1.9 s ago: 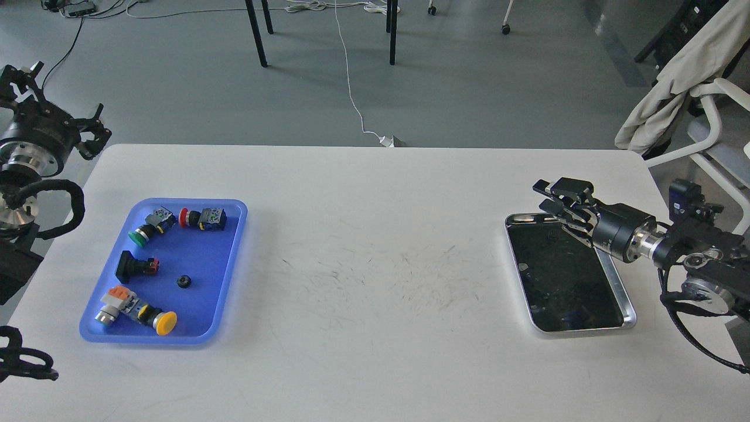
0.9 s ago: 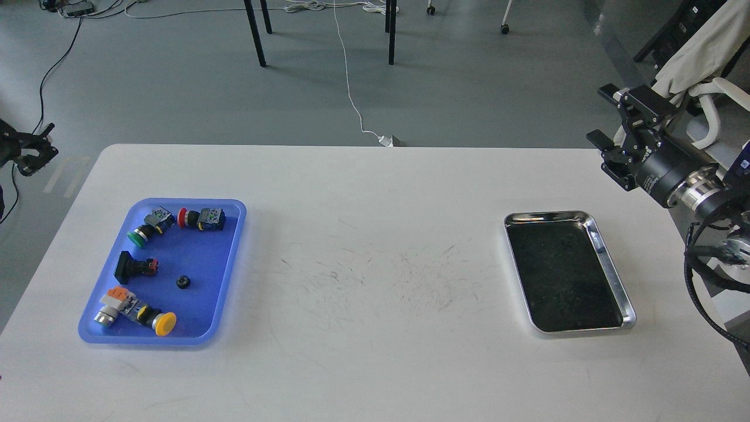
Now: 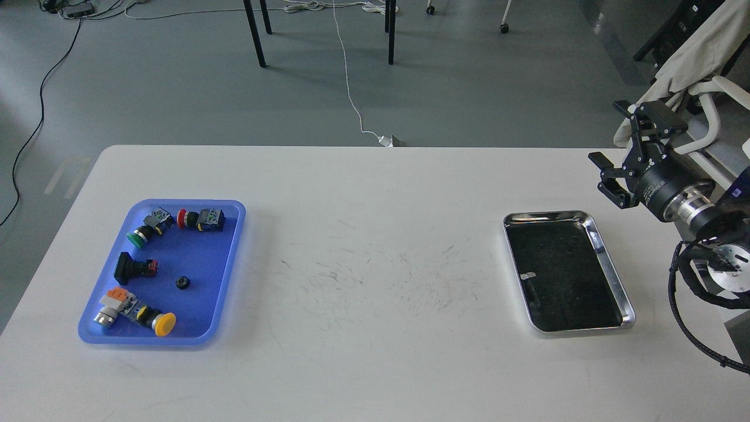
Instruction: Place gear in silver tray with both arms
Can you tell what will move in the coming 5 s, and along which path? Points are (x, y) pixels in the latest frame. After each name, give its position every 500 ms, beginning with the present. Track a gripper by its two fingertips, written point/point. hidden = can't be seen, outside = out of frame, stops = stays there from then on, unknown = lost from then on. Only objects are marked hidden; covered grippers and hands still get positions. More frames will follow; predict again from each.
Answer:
robot's left gripper: outside (97, 67)/(100, 120) (173, 79)/(153, 116) (225, 177)/(192, 189) (219, 189)/(192, 200) (217, 236)/(187, 226) (209, 235)/(178, 227) (174, 266)/(144, 244) (209, 277)/(185, 256) (205, 277)/(182, 259) (198, 287)/(175, 270)
robot's right gripper: (617, 103)/(593, 150) (615, 107)/(592, 154) (618, 109)/(595, 155) (639, 92)/(608, 140) (643, 86)/(611, 134) (643, 82)/(610, 131) (646, 81)/(612, 129) (645, 83)/(611, 132) (643, 88)/(611, 136) stops

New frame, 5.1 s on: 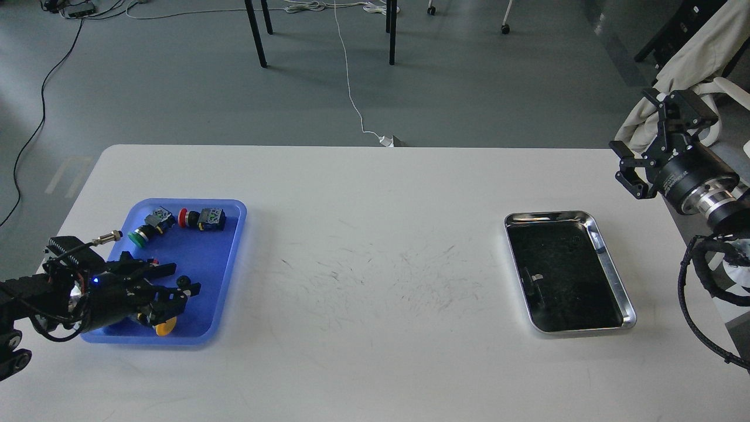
robot's left gripper: (198, 287)/(176, 271) (203, 288)/(186, 274) (200, 285)/(189, 277) (197, 286)/(192, 282) (188, 272)/(184, 270) (245, 173)/(242, 169) (362, 209)/(360, 204) (444, 269)/(442, 263) (498, 282)/(494, 276) (489, 280)/(485, 274) (464, 294)/(459, 287)
robot's right gripper: (646, 90)/(614, 138) (646, 90)/(614, 138) (647, 90)/(615, 138) (645, 92)/(614, 140) (645, 93)/(615, 141) (645, 91)/(616, 139) (667, 78)/(632, 127) (679, 72)/(642, 121) (679, 65)/(641, 115) stops

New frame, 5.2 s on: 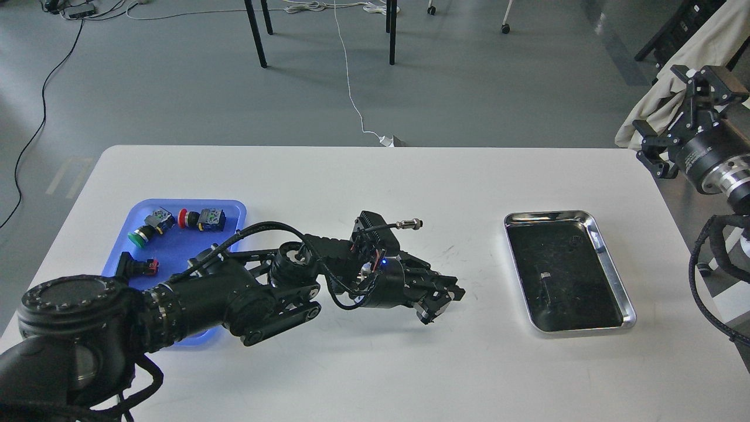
robot's left gripper: (462, 295)/(455, 285) (466, 297)/(454, 282) (479, 274)/(458, 254) (491, 204)/(463, 191) (437, 119)/(409, 122) (352, 52)/(333, 75) (221, 8)/(221, 49) (145, 9)/(154, 53) (115, 16)/(131, 62) (104, 15)/(121, 61) (96, 12)/(113, 59)
robot's right gripper: (676, 66)/(639, 116) (673, 71)/(638, 121) (643, 100)/(627, 149) (573, 124)/(592, 158) (509, 180)/(545, 187) (481, 213)/(516, 195) (478, 249)/(501, 213) (468, 283)/(478, 246) (451, 296)/(455, 258) (450, 315)/(452, 276) (444, 312)/(446, 285)

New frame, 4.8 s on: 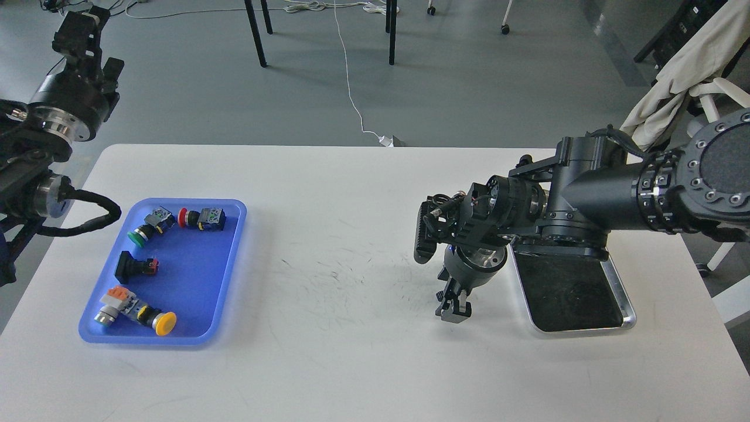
robot's left gripper: (97, 12)/(114, 59) (100, 15)/(116, 62) (100, 19)/(116, 65) (98, 21)/(114, 67) (94, 23)/(110, 68) (106, 26)/(120, 72) (106, 34)/(120, 79) (110, 36)/(123, 80) (111, 40)/(124, 84) (111, 43)/(125, 86) (110, 48)/(122, 91)
robot's right gripper: (444, 313)/(445, 283) (443, 307)/(445, 287) (442, 302)/(443, 288) (444, 296)/(444, 290) (447, 295)/(447, 294) (479, 238)/(479, 237) (569, 233)/(570, 233) (587, 266)/(588, 264) (580, 274)/(586, 257) (494, 222)/(516, 196) (468, 135)/(494, 137)

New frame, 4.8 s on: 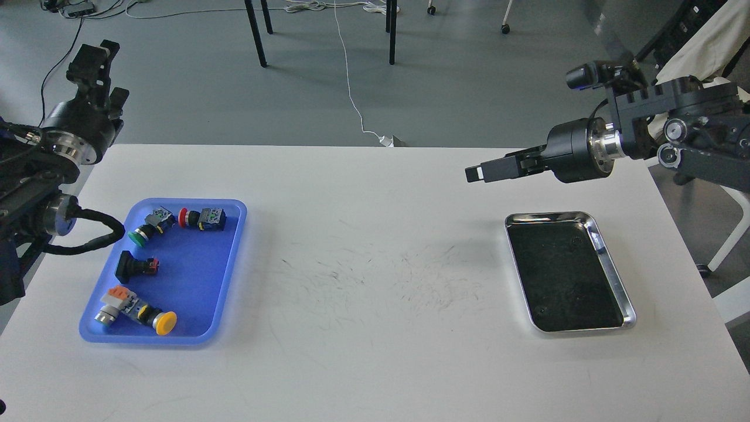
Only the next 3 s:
robot's left gripper: (107, 45)/(119, 89) (115, 50)/(129, 93) (112, 44)/(132, 89) (88, 27)/(126, 77) (111, 52)/(150, 99) (100, 51)/(141, 98) (109, 50)/(149, 97)
robot's right gripper: (469, 177)/(497, 169) (522, 32)/(535, 63) (601, 26)/(585, 78) (570, 64)/(551, 115) (576, 51)/(539, 100) (575, 53)/(533, 96) (568, 68)/(528, 111)

